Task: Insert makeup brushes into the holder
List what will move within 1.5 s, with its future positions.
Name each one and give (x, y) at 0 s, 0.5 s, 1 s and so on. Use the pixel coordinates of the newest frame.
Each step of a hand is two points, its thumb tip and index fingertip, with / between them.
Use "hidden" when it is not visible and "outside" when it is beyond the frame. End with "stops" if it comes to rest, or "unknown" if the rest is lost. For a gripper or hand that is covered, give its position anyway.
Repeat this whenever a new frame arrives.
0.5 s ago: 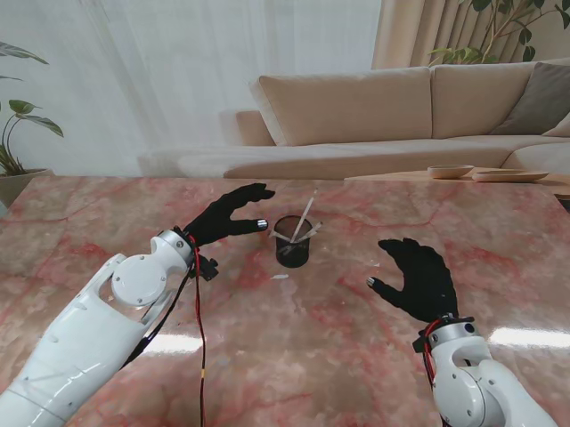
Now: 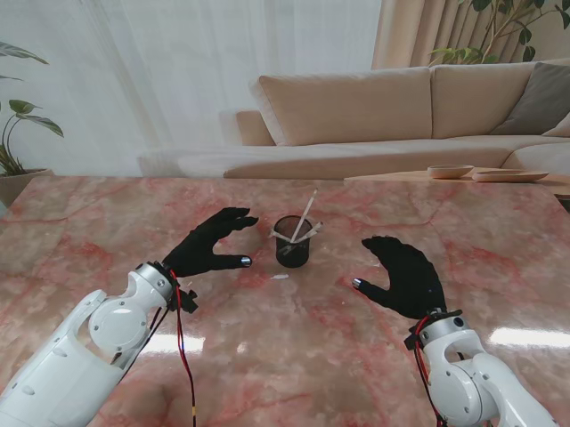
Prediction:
left hand: (250, 261)/(258, 219) (257, 279)/(264, 235) (259, 282)/(265, 239) (261, 285)/(266, 242)
right hand: (354, 282)/(362, 241) (343, 281)/(350, 242) (340, 281)/(346, 243) (338, 282)/(343, 244)

